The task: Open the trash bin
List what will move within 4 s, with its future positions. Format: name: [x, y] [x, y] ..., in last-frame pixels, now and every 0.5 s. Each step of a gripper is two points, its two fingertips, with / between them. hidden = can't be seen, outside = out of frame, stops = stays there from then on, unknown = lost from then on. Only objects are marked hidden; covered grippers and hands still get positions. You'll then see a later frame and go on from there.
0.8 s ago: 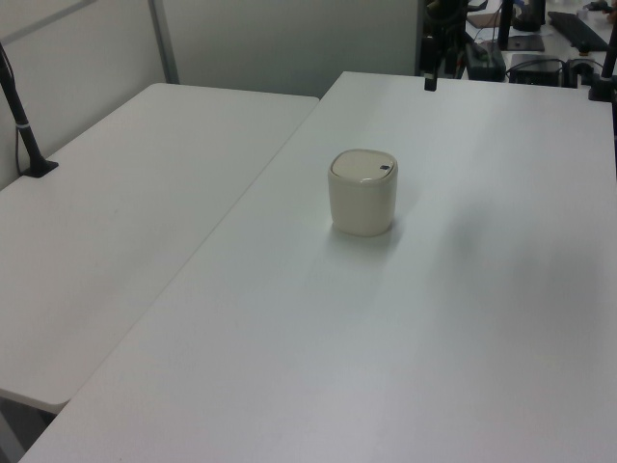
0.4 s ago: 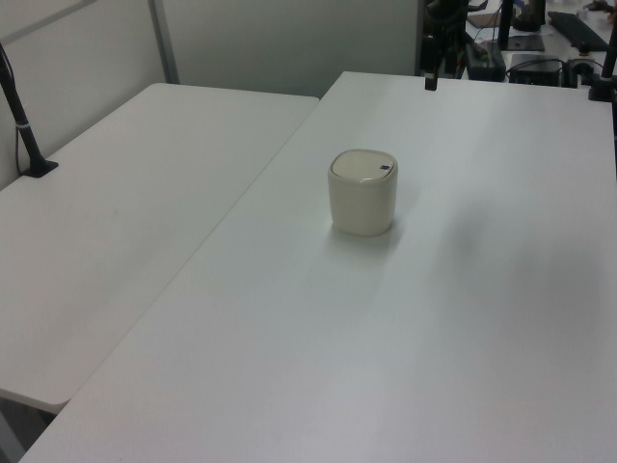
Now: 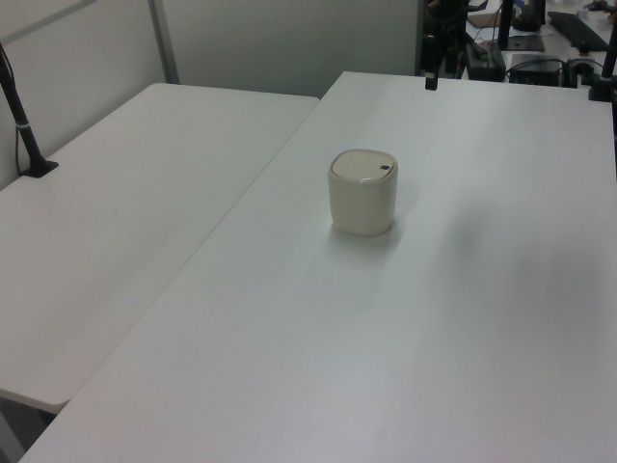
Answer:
gripper: [450, 73]/[432, 89] [451, 72]/[433, 87] [455, 70]/[438, 86] [454, 71]/[439, 86] [455, 71]/[440, 86] [452, 82]/[448, 89] [420, 119]/[419, 119] [381, 153]/[381, 153] [379, 167]/[379, 167]

